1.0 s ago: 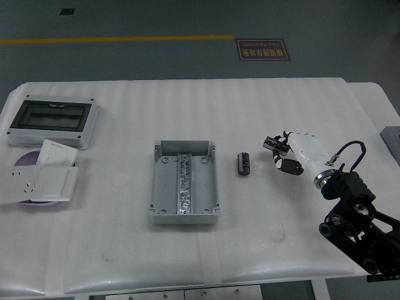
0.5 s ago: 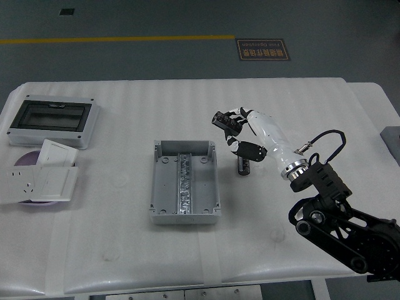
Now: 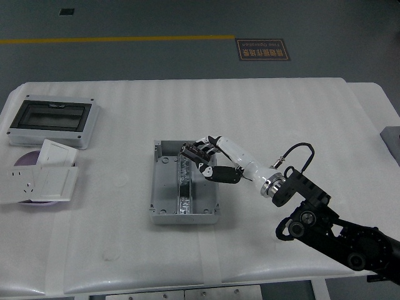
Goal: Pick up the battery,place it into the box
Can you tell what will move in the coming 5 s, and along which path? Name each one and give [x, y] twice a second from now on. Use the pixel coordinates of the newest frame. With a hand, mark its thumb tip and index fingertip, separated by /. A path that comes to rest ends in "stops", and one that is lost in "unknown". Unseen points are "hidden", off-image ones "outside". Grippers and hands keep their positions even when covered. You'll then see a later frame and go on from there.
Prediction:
black cylindrical battery: [196, 154] [197, 172] [202, 191] stops
black cylindrical battery: hidden hidden [244, 164] [244, 164] [244, 164] [244, 164] [244, 164] [244, 155] [211, 143] [201, 155] [200, 170]
white and black robot hand: [196, 161]/[193, 144] [196, 163]/[192, 150] [215, 154]/[213, 141] [241, 165]/[244, 146] [238, 173]/[242, 142] [236, 175]/[238, 143] [238, 174]/[239, 150] [239, 165]/[239, 143] [208, 154]/[206, 130] [196, 166]/[197, 139] [202, 164]/[209, 124]

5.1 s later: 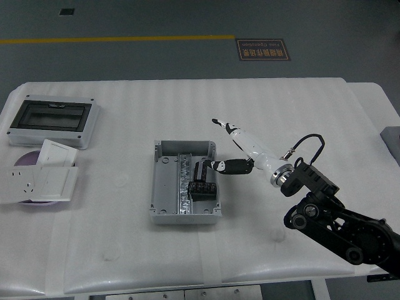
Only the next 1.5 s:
white and black robot hand: [204, 163]/[212, 120] [279, 127]/[299, 91] [310, 113]/[339, 82] [310, 114]/[339, 84]

